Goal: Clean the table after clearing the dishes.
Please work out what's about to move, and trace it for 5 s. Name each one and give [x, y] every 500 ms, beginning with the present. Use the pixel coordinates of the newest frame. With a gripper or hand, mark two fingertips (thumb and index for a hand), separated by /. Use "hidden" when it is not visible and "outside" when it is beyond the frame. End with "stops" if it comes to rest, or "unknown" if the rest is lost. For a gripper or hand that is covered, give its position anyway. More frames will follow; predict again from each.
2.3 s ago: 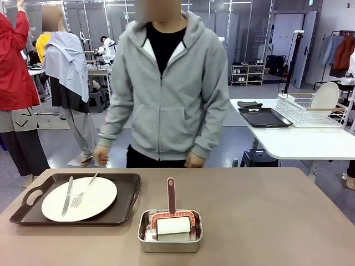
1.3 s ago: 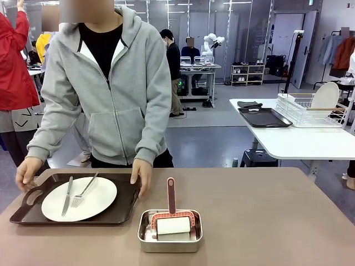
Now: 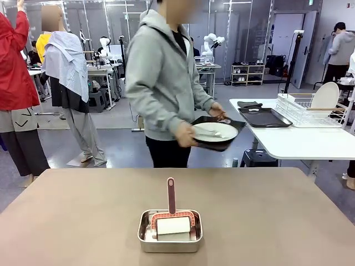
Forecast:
dark brown tray: [215, 133] [244, 122] [259, 117] [266, 116] stops
white plate: [214, 132] [244, 120] [257, 115] [263, 114] stops
silver knife: [207, 135] [237, 125] hidden hidden [265, 118] [265, 118] [265, 117] [268, 100] [269, 83] [267, 83] [270, 77]
silver fork: [208, 131] [234, 122] hidden hidden [262, 115] stops
dark gray cloth: [250, 105] [250, 105] hidden hidden hidden hidden hidden [267, 81] [271, 81] [267, 87] [263, 82]
hand on the left: [195, 135]/[196, 144] [245, 123]/[244, 131] [266, 117]/[266, 124] [275, 114]/[273, 120] [274, 113]/[272, 118] [273, 113]/[271, 117] [269, 115]/[266, 118] [270, 98]/[269, 102] [269, 83]/[268, 87] [265, 84]/[264, 88] [269, 79]/[269, 84]
hand on the right: [224, 114]/[222, 120] [232, 105]/[229, 111] outside outside outside outside outside [260, 76]/[262, 80] [262, 73]/[266, 78] outside outside
robot's left gripper: outside outside [83, 110]/[82, 122] [142, 161]/[138, 156] [142, 159]/[138, 154] [153, 165]/[149, 157] [174, 175]/[167, 165] [175, 184]/[169, 173] [174, 192]/[170, 180] [172, 201]/[170, 191] [174, 202]/[173, 197]

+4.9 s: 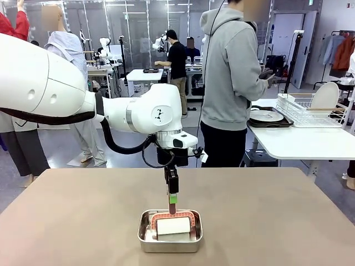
silver knife: [268, 78] [277, 72] [288, 84] [290, 95] [288, 98] stops
silver fork: [262, 115] [262, 115] [262, 115] [262, 115] [262, 115] [267, 93] [268, 86] [266, 86] hidden hidden [286, 91]
pink lint roller: [172, 213] [173, 211] [170, 186] [119, 167] [113, 175] [113, 176] [119, 181] [127, 190] [127, 198] [115, 198] [89, 197]
dark gray cloth: [265, 79] [254, 92] [249, 98] [252, 92] hidden [250, 98] [260, 94] [262, 92] [249, 98] [249, 96] [247, 95]
hand on the left: [267, 80]/[267, 85] [276, 76]/[276, 80] [292, 76]/[291, 83] [297, 84]/[297, 89] [268, 109]/[266, 113] [270, 91]/[269, 95] [268, 84]/[268, 89] [266, 84]/[266, 89] outside [271, 73]/[272, 78] [288, 83]/[287, 88]
robot's left gripper: [174, 202]/[172, 195] [176, 201]/[175, 198] [172, 176]/[170, 174] [117, 154]/[112, 155] [107, 163]/[102, 165] [106, 163]/[101, 165] [114, 168]/[109, 171] [121, 180]/[117, 183] [122, 190]/[118, 194] [109, 188]/[106, 192] [83, 189]/[80, 192]

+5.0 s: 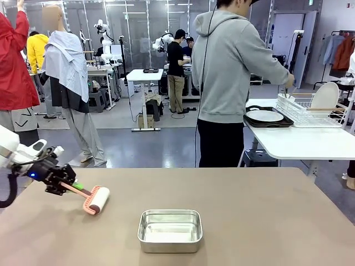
white plate: [265, 116] [265, 116] [265, 114] [267, 110] [269, 105] [267, 101] [269, 103] [265, 99] [291, 91] [314, 97] [318, 100]
silver fork: [286, 91] [286, 95] stops
pink lint roller: [89, 197] [58, 195] [36, 191] [27, 183] [19, 175] [14, 170] [13, 170] [52, 144] [93, 157] [111, 178] [117, 183]
dark gray cloth: [247, 95] hidden hidden hidden hidden [262, 93] [257, 99] [268, 93] [255, 100] [248, 100] [249, 97]
hand on the left: [288, 83]/[287, 88] [285, 97]/[283, 103] [282, 105]/[279, 111] [277, 103]/[276, 109] [272, 100]/[273, 106] [264, 97]/[267, 103] [265, 99]/[268, 105] [263, 93]/[265, 100] [289, 87]/[291, 93] [313, 87]/[315, 92] [312, 99]/[318, 100]
robot's left gripper: [83, 189]/[80, 192] [50, 187]/[47, 190] [25, 182]/[21, 185] [4, 156]/outside [7, 162]/[3, 165] [6, 159]/[2, 162] [6, 159]/[2, 162] [47, 128]/[44, 129] [96, 145]/[96, 142] [116, 169]/[118, 165] [114, 168]/[116, 164]

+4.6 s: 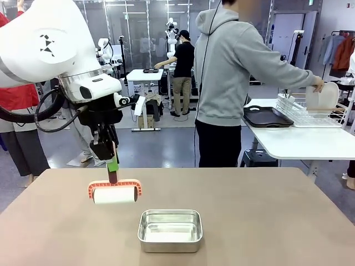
pink lint roller: [114, 182] [118, 183] [159, 195] [168, 204] [173, 209] [174, 211] stops
dark gray cloth: [246, 100] [250, 96] [252, 104] stops
hand on the left: [317, 87]/[320, 92] [310, 103]/[317, 102] [255, 134]/[252, 140] [230, 136]/[227, 140] [231, 136]/[227, 140] [203, 140]/[200, 144] [138, 145]/[136, 151] [132, 151]/[132, 156] [143, 159]/[143, 165] [140, 161]/[139, 166] [136, 161]/[136, 167]
hand on the right: outside outside [246, 101]/[249, 104] [243, 102]/[247, 104] outside [222, 130]/[225, 135] [205, 141]/[208, 146] [197, 154]/[199, 160] [206, 161]/[208, 167] [208, 162]/[210, 168] [196, 163]/[199, 168]
robot's left gripper: [114, 169]/[116, 165] [117, 170]/[119, 166] [159, 182]/[160, 177] [172, 192]/[172, 188] [176, 198]/[176, 194] [177, 203]/[177, 196] [174, 202]/[173, 188] [172, 200]/[172, 185] [173, 201]/[173, 185] [173, 201]/[172, 185] [164, 176]/[157, 167]

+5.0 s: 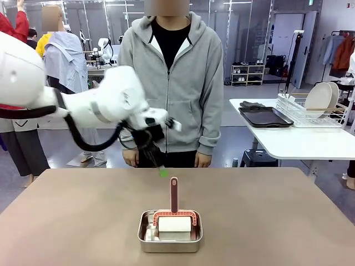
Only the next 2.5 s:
robot's left gripper: [164, 176]/[157, 167] [105, 138]/[97, 147] [12, 135]/[17, 157] outside stops

